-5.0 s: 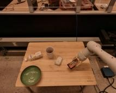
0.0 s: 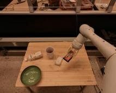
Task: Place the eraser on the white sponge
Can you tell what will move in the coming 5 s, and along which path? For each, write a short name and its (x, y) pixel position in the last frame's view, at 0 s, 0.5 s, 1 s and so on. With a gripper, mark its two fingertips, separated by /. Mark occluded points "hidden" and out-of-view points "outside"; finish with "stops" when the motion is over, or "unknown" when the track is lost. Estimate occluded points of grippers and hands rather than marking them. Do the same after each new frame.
black eraser with orange label: (69, 56) (68, 56) (64, 58) (63, 58) (62, 58) (61, 57) (60, 57) (60, 58) (59, 58) (59, 58) (59, 59)
robot's right gripper: (71, 56)/(67, 53) (71, 55)/(67, 52) (66, 56)/(65, 55) (64, 57)/(64, 56) (64, 55)/(64, 54) (63, 55)/(63, 55) (62, 55)/(62, 55) (61, 56)/(61, 55) (61, 56)/(61, 55) (60, 57)/(60, 56) (61, 60)/(59, 54)

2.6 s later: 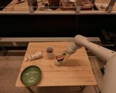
black eraser with orange label: (61, 57) (60, 57) (60, 58) stops
robot's right gripper: (63, 55)/(62, 55) (62, 55)/(61, 55) (61, 56)/(61, 55) (61, 56)/(60, 56) (61, 57)/(60, 55) (61, 59)/(59, 53) (60, 57)/(59, 54) (61, 58)/(60, 54) (61, 57)/(60, 53) (60, 57)/(59, 54) (61, 58)/(60, 55)

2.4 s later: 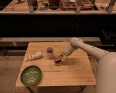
robot's right gripper: (61, 60)/(59, 54) (61, 58)/(60, 54) (61, 57)/(60, 54) (61, 57)/(60, 54) (60, 57)/(59, 54) (61, 58)/(60, 55) (61, 58)/(60, 54) (61, 58)/(60, 54) (61, 58)/(60, 54) (61, 58)/(60, 54) (62, 58)/(61, 54)

